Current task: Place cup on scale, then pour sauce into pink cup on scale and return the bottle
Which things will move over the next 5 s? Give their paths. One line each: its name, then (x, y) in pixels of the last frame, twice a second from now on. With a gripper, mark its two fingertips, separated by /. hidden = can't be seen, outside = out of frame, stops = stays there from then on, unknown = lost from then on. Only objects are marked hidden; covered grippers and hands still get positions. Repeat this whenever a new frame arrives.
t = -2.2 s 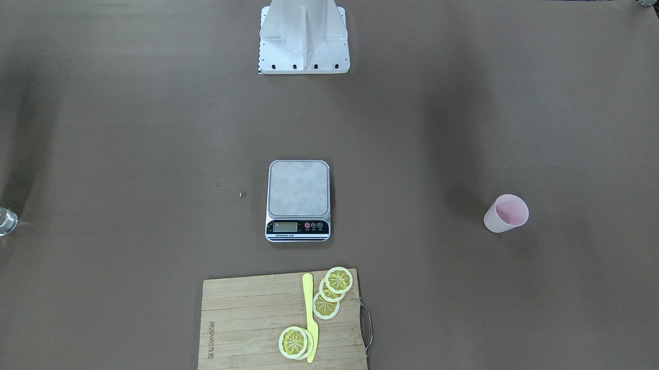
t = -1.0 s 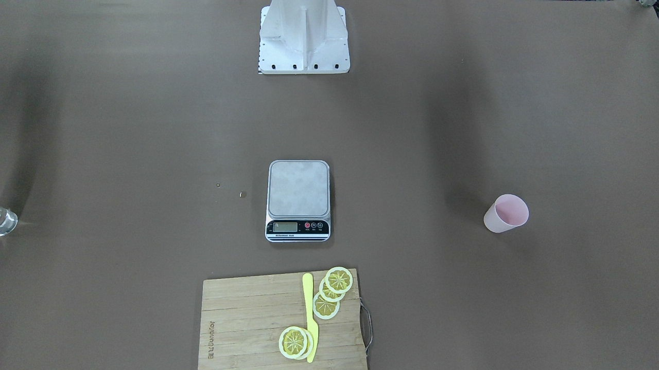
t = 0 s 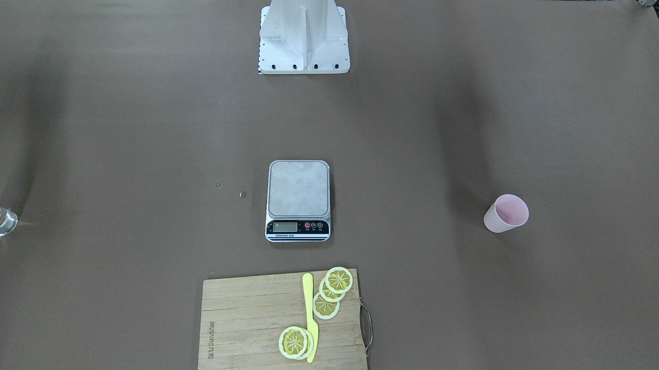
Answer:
pink cup: (507, 214) (507, 214) (507, 214) (507, 214) (507, 214) (507, 214) (507, 214) (505, 214) (500, 214) (498, 214) (451, 206)
robot's left gripper: outside outside/(656, 138) (638, 168)/(599, 149) (600, 181)/(564, 166) (549, 195)/(515, 181) (528, 213)/(494, 199) (517, 219)/(484, 204) (512, 221)/(479, 205) (503, 222)/(479, 210) (499, 222)/(476, 210) (473, 226)/(449, 212)

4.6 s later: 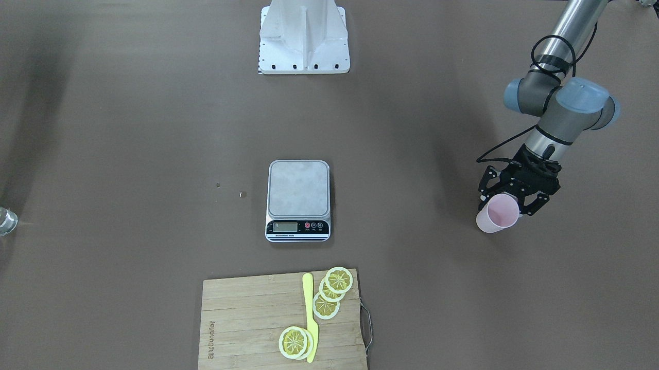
pink cup: (497, 214) (441, 204) (385, 195) (344, 187) (318, 180) (305, 177) (301, 177) stops
robot's left gripper: (497, 222)/(474, 210) (462, 225)/(439, 210) (390, 211)/(370, 193) (340, 195)/(320, 177) (320, 189)/(301, 172) (317, 188)/(298, 172) (313, 187)/(295, 171) (312, 188)/(293, 172) (312, 186)/(291, 168) (315, 184)/(289, 160) (334, 173)/(307, 148)

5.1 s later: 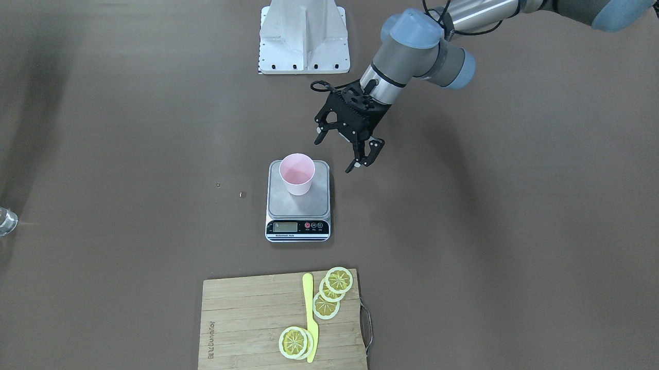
robot's left gripper: (346, 171)/(319, 146) (440, 185)/(407, 162) (602, 192)/(560, 171) outside outside outside stops
robot's right gripper: outside outside outside outside outside outside outside outside outside outside (2, 187)/outside

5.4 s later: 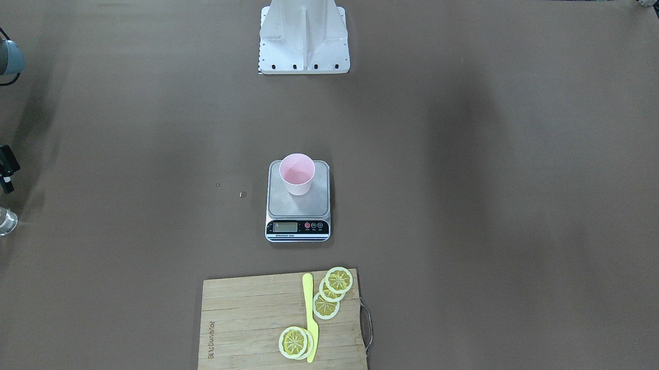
robot's right gripper: (8, 193)/outside (14, 208)/outside (15, 209)/outside (14, 210)/outside (14, 210)/outside (13, 211)/outside (11, 212)/outside (4, 217)/outside stops

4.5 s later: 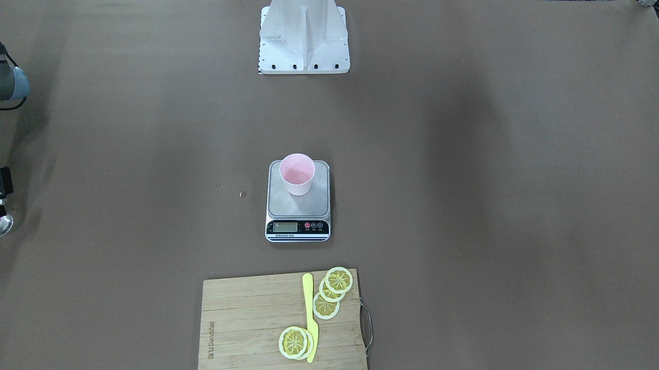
clear glass bottle with metal spout: (0, 219) (0, 218) (4, 217) (10, 217) (15, 216) (62, 204) (118, 190) (163, 178) (185, 169) (206, 161) (210, 156)
robot's right gripper: (0, 217)/outside outside (2, 217)/outside (11, 218)/outside (31, 218)/outside (100, 210)/(66, 216) (144, 195)/(110, 198) (182, 189)/(150, 189) (197, 179)/(169, 176) (202, 168)/(179, 164) (199, 162)/(179, 160)

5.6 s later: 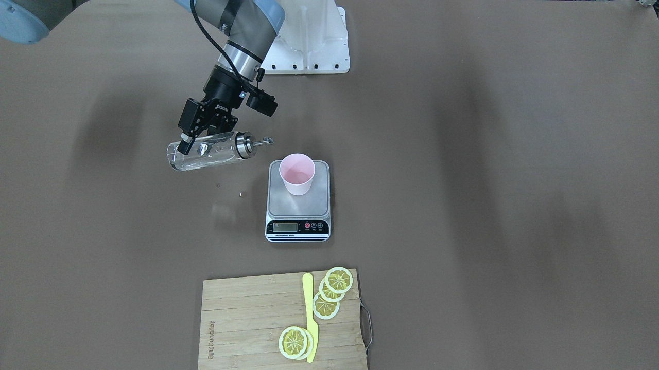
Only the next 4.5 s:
clear glass bottle with metal spout: (214, 151) (219, 155) (223, 158) (225, 160) (218, 153) (217, 149) (217, 145) (217, 142) (220, 140) (222, 139)
robot's right gripper: (202, 155)/(184, 153) (202, 156)/(185, 153) (206, 157)/(190, 154) (209, 162)/(195, 158) (200, 154)/(187, 149) (194, 148)/(182, 141) (197, 145)/(185, 136) (198, 141)/(187, 132) (201, 137)/(191, 127) (202, 135)/(194, 124)

